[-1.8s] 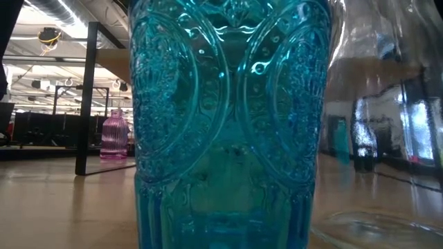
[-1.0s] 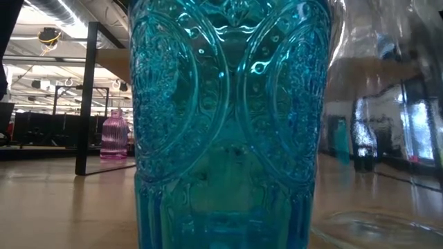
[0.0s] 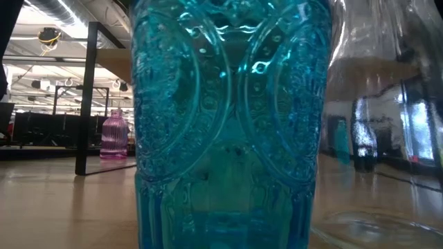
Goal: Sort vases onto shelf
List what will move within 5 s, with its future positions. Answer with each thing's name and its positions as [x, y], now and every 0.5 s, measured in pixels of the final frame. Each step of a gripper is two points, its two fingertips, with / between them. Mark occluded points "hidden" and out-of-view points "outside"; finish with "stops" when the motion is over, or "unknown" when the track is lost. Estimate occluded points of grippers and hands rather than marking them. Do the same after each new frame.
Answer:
left gripper: outside outside outside outside outside outside outside [122, 69]/[135, 68] [113, 102]/[121, 101] [111, 111]/[120, 109] [111, 114]/[119, 113]

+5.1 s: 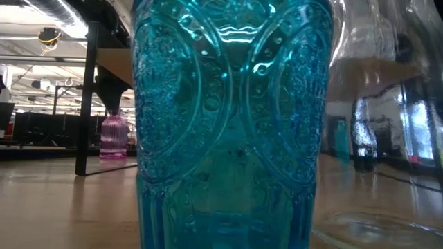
pink ribbed glass vase: [114, 136] [118, 106] hidden hidden hidden hidden hidden hidden hidden hidden hidden
left gripper: [111, 115]/[118, 114] [111, 82]/[119, 81] [142, 33]/[150, 32] outside outside outside outside outside outside outside outside

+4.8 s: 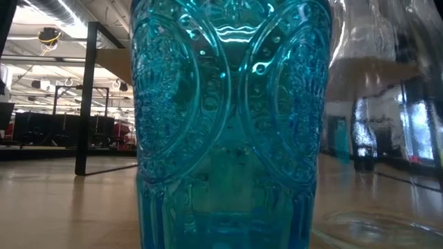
left gripper: outside [147, 114]/[158, 114] [145, 119]/[154, 119] [140, 108]/[148, 108] outside outside outside outside outside outside outside

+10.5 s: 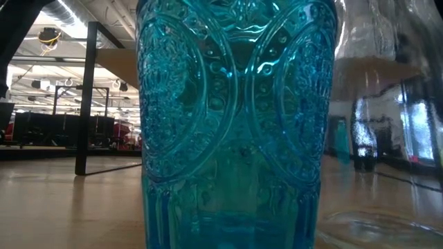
small teal glass vase: [341, 142] [341, 142] [341, 142] [341, 142] [341, 142] [340, 137] [339, 131] hidden hidden hidden hidden
right gripper: outside outside outside outside [338, 122]/[345, 122] [337, 118]/[345, 118] [336, 113]/[344, 113] outside outside outside outside

